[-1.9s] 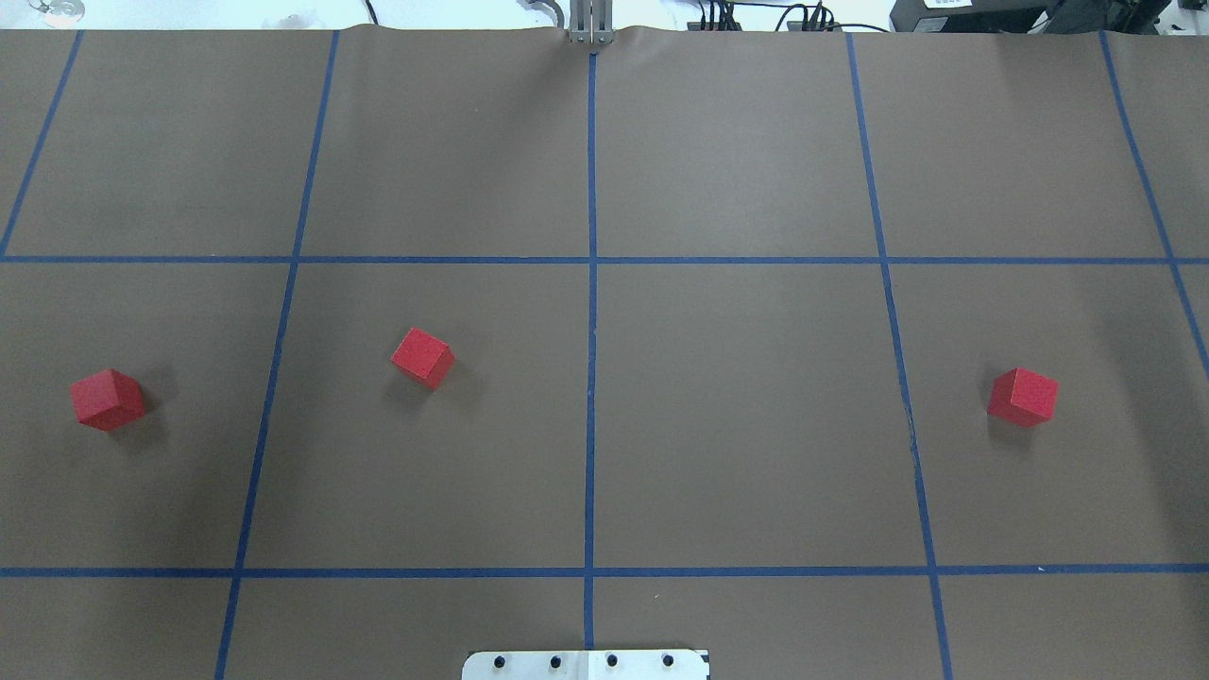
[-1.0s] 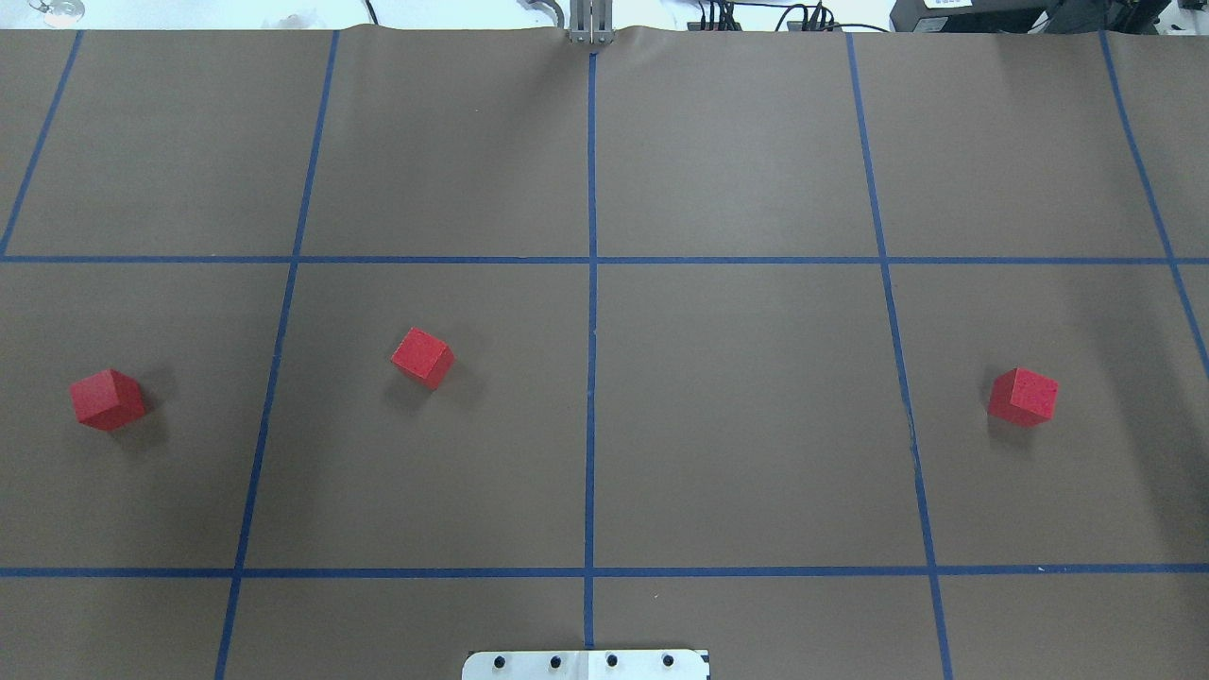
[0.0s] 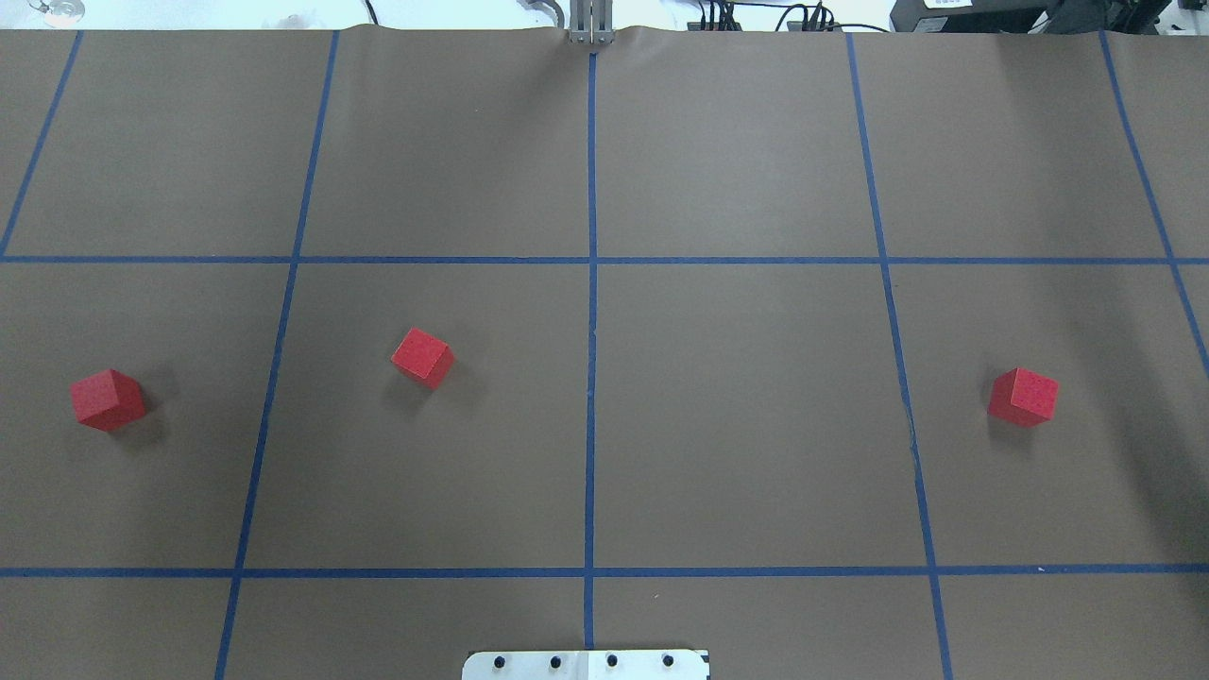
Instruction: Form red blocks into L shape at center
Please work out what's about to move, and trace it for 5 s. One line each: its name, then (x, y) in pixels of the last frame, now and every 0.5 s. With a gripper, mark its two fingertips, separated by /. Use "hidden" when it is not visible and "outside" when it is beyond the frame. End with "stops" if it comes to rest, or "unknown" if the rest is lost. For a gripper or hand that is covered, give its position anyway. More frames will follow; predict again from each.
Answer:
red cube: (1022, 397) (1022, 397) (1022, 397) (1022, 397) (1021, 397) (1017, 397) (998, 389) (875, 337) (715, 321) (613, 338) hidden
robot's right gripper: outside (1126, 267)/(1199, 263) (1036, 328)/(1108, 341) (986, 362)/(1056, 380) (985, 373)/(1056, 390) (987, 380)/(1052, 394) (974, 374)/(1016, 381) (847, 317)/(887, 318) (689, 309)/(733, 307) (588, 325)/(631, 322) (562, 350)/(604, 348)

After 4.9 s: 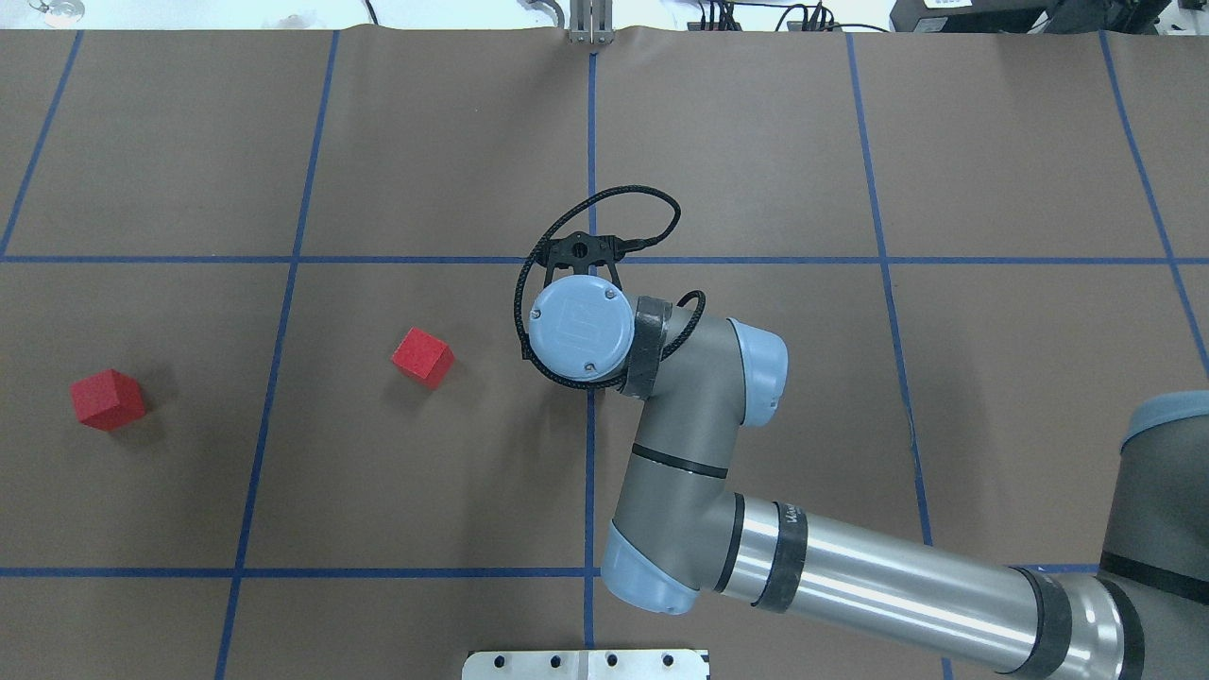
robot's left gripper: outside outside outside outside outside outside outside outside (132, 158)/(190, 188) (274, 239)/(333, 263) (351, 307)/(414, 333)
robot's right gripper: (563, 348)/(605, 345) (560, 353)/(602, 352) (563, 354)/(605, 354) (567, 356)/(609, 356) (565, 358)/(607, 358) (557, 360)/(613, 360) (574, 313)/(650, 317) (763, 170)/(843, 171) (1083, 122)/(1161, 104) outside outside

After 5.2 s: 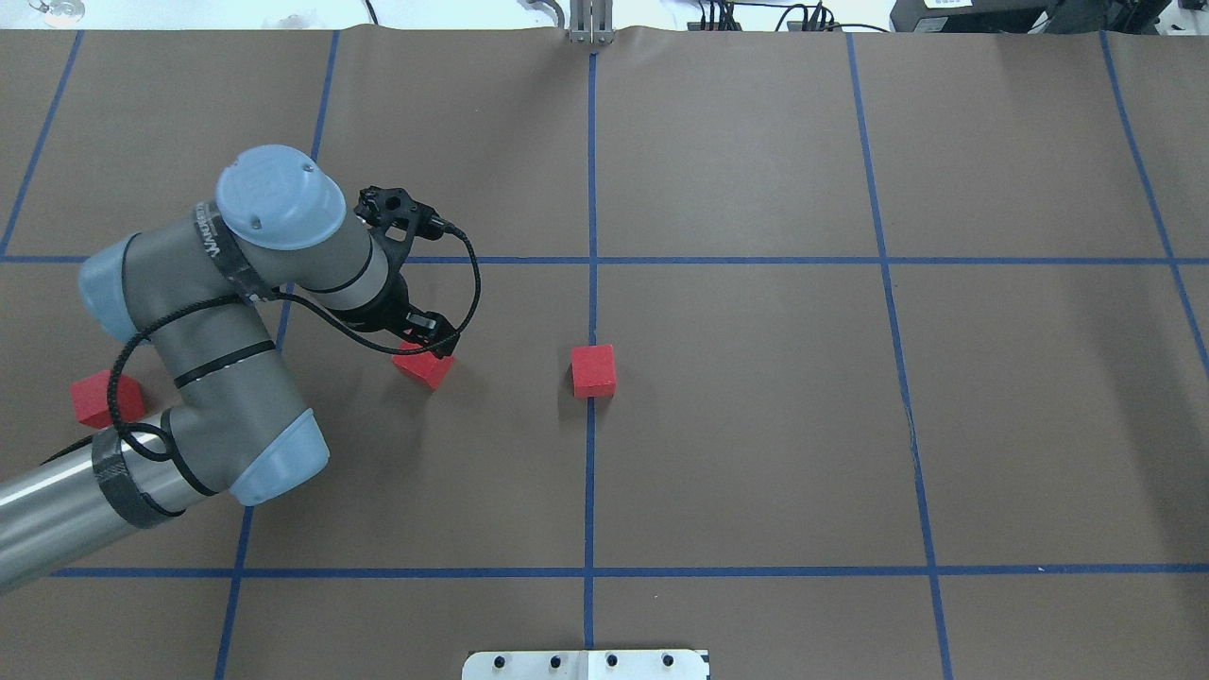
red cube: (423, 357) (423, 357) (424, 358) (441, 352) (494, 321) (554, 302) (587, 307) (594, 325) (591, 331) (590, 339) (595, 348)
robot's left gripper: (378, 324)/(441, 350) (401, 336)/(462, 363) (408, 340)/(463, 365) (420, 346)/(456, 361) (461, 317)/(501, 327) (547, 288)/(588, 288) (576, 309)/(617, 306) (577, 322)/(617, 319) (572, 326)/(612, 323) (575, 339)/(615, 336) (579, 345)/(619, 343)

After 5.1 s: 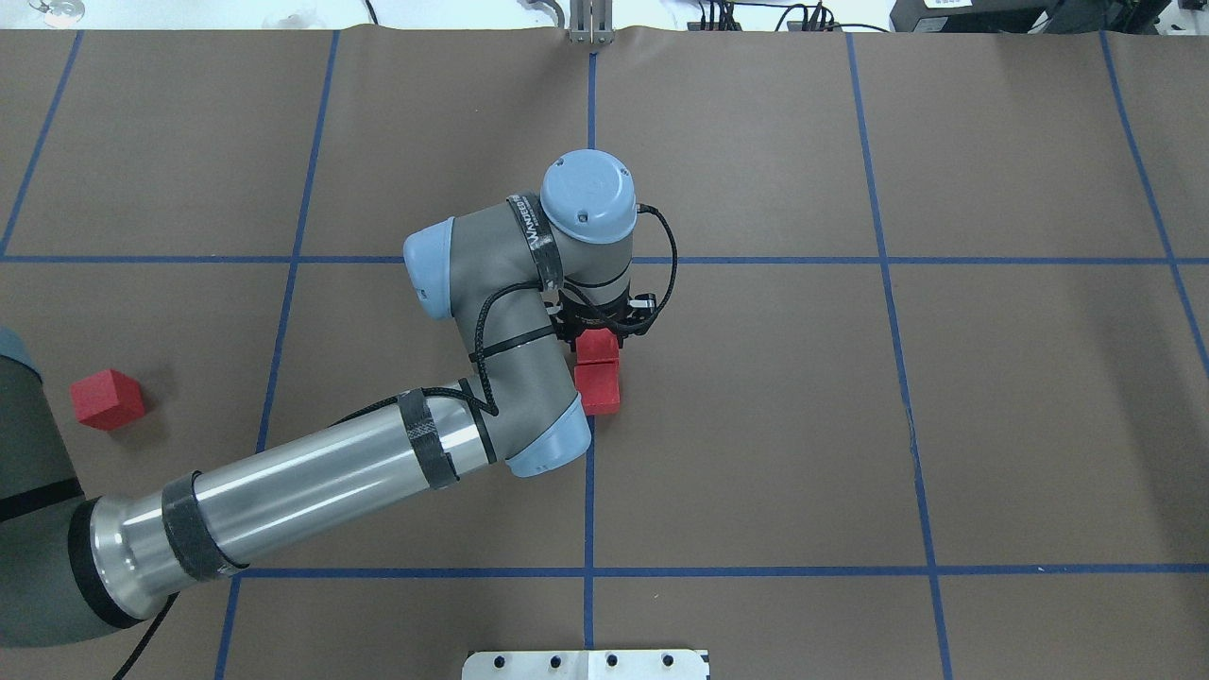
robot's left gripper: (579, 345)/(619, 343) (578, 346)/(618, 343) (578, 345)/(618, 343) (577, 344)/(617, 343) (578, 345)/(618, 344) (577, 344)/(618, 344) (573, 344)/(622, 343) (560, 323)/(630, 322) (430, 301)/(501, 314) (183, 289)/(245, 322) (64, 340)/(111, 385)

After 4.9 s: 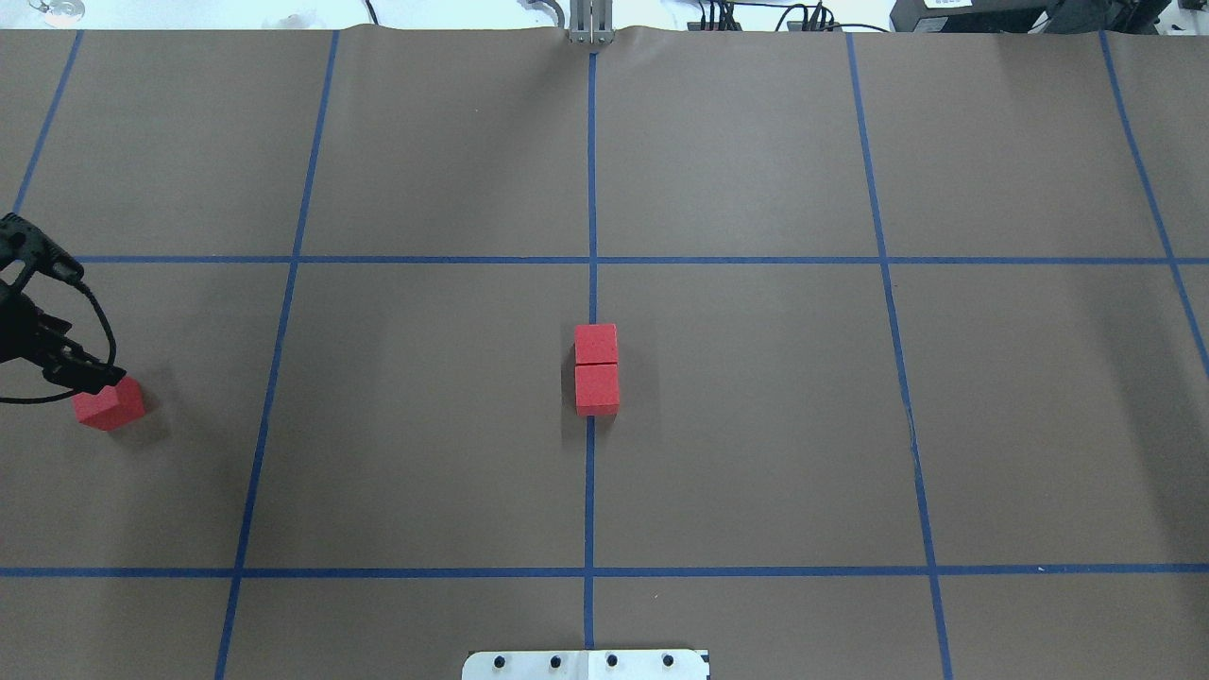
red cube: (108, 399) (108, 399) (108, 399) (108, 399) (108, 398) (129, 386) (185, 358) (265, 311) (369, 273) (430, 278) (498, 315)
robot's left gripper: (73, 331)/(123, 374) (68, 356)/(106, 405) (81, 368)/(106, 424) (80, 369)/(101, 427) (86, 367)/(108, 424) (102, 380)/(115, 415) (163, 356)/(175, 389) (268, 290)/(281, 324) (366, 247)/(378, 285) (440, 259)/(441, 301) (513, 313)/(512, 354)

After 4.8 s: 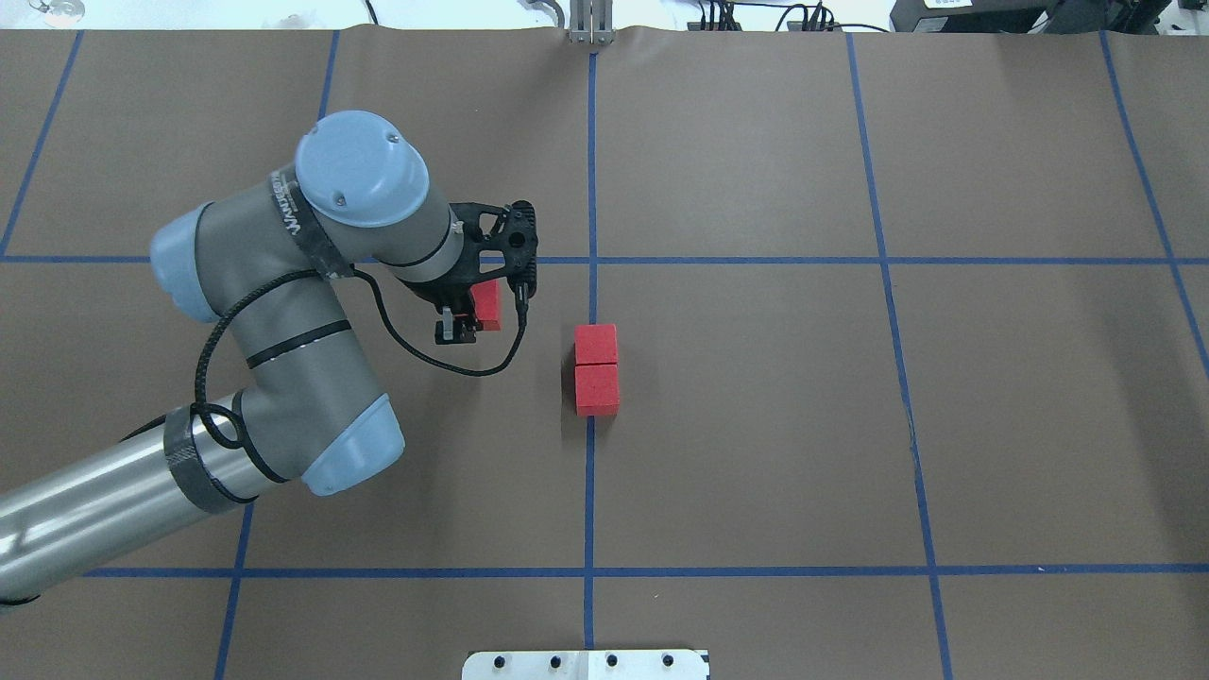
red cube: (478, 304) (524, 329) (555, 347) (557, 350) stops
robot's left gripper: (484, 289)/(483, 331) (541, 322)/(542, 362) (555, 326)/(556, 365) (558, 330)/(558, 369) (558, 332)/(558, 370) (558, 333)/(558, 372) (558, 336)/(559, 374) (561, 335)/(562, 374) (563, 333)/(563, 375) (564, 308)/(564, 374) (541, 280)/(542, 350)

